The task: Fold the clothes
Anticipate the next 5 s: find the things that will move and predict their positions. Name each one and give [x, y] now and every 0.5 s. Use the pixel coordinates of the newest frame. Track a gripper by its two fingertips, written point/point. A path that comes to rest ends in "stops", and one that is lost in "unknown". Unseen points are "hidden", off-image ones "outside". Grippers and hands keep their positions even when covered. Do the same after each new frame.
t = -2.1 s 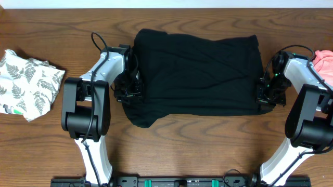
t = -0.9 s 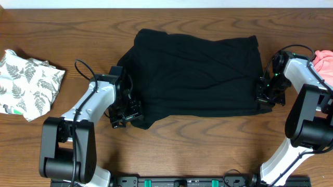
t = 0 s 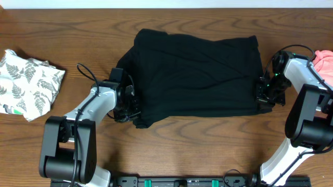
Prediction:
black t-shirt: [193, 76] [192, 73] [192, 69] [191, 68] [191, 68] [191, 68] [191, 68] [192, 67] [192, 65] stops
robot's left gripper: [143, 112]/[143, 111] [140, 100]/[140, 99] [137, 86]/[138, 86] [134, 72]/[137, 71] [135, 75]/[141, 74] [145, 78]/[155, 77] [152, 81]/[162, 80] [161, 77]/[162, 77] [148, 55]/[148, 55] [139, 44]/[140, 44] [142, 45]/[142, 45]
robot's right gripper: [260, 109]/[260, 109] [260, 107]/[260, 107] [268, 90]/[268, 90] [270, 79]/[270, 79] [271, 72]/[271, 72] [271, 73]/[271, 73] [270, 74]/[270, 74] [270, 74]/[270, 74] [271, 70]/[271, 70] [271, 68]/[271, 68] [267, 68]/[267, 68]

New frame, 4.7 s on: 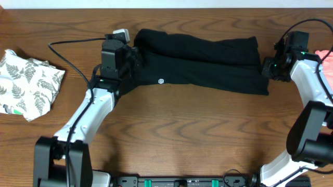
black t-shirt: [191, 62] [191, 63] [191, 63] [191, 63] [191, 63] [190, 77] [188, 91] [188, 96] stops
robot's left gripper: [140, 42]/[140, 42] [140, 49]/[144, 48] [135, 50]/[148, 48] [157, 53]/[158, 53] [150, 64]/[151, 64] [146, 78]/[146, 78] [144, 102]/[145, 102] [129, 65]/[143, 65] [127, 50]/[140, 49] [132, 52]/[145, 51] [135, 57]/[147, 56]
robot's right gripper: [267, 71]/[267, 71] [265, 65]/[270, 67] [265, 65]/[265, 66] [240, 71]/[240, 71] [244, 73]/[245, 73] [245, 87]/[247, 88] [249, 107]/[249, 107] [245, 78]/[263, 82] [250, 57]/[272, 59] [249, 59]/[272, 60] [250, 62]/[271, 63]

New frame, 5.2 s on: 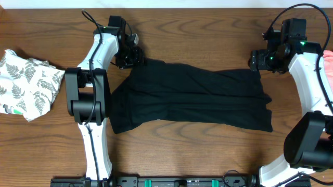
robot's left gripper: [137, 59]/[149, 58] [144, 58]/[145, 58] [143, 53]/[144, 53] [143, 54]/[143, 54] [143, 54]/[144, 54] [143, 54]/[144, 54] [143, 54]/[143, 54] [143, 54]/[143, 54] [147, 57]/[147, 57] [145, 71]/[146, 70] [134, 76]/[134, 76]
robot's right gripper: [250, 62]/[270, 63] [252, 62]/[268, 63] [247, 61]/[265, 62] [244, 68]/[258, 68] [249, 71]/[260, 72] [254, 74]/[264, 75] [257, 75]/[257, 75] [261, 76]/[263, 76] [260, 76]/[260, 76] [257, 83]/[257, 83] [267, 90]/[267, 90]

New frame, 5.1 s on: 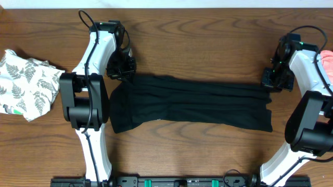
robot's left gripper: [134, 76]/[134, 76] [132, 83]/[133, 83] [129, 87]/[134, 86] [128, 86]/[134, 86] [128, 47]/[135, 47] [153, 68]/[159, 69] [145, 91]/[150, 92] [141, 84]/[148, 85] [126, 61]/[143, 62] [136, 72]/[151, 73] [142, 78]/[148, 79]
robot's right gripper: [269, 91]/[269, 91] [273, 91]/[273, 91] [272, 93]/[273, 93] [270, 93]/[277, 95] [257, 79]/[262, 81] [238, 92]/[243, 92] [247, 98]/[252, 99] stops

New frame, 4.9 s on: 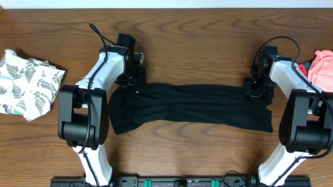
robot's left gripper: [140, 78]/[149, 79] [149, 78]/[149, 78] [140, 73]/[146, 74] [136, 78]/[145, 78] [137, 82]/[146, 83] [145, 85]/[145, 85] [149, 85]/[150, 85] [150, 98]/[152, 98] [144, 93]/[147, 93] [150, 110]/[158, 110] [149, 114]/[157, 114]

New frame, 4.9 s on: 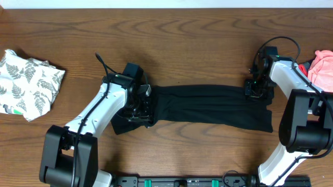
robot's left gripper: [149, 114]/[157, 114] [147, 114]/[155, 114] [150, 113]/[151, 113] [140, 86]/[141, 86] [138, 105]/[146, 104] [145, 112]/[156, 111] [151, 113]/[151, 113] [138, 82]/[139, 82] [128, 88]/[138, 87] [136, 88]/[136, 88] [143, 98]/[144, 98]

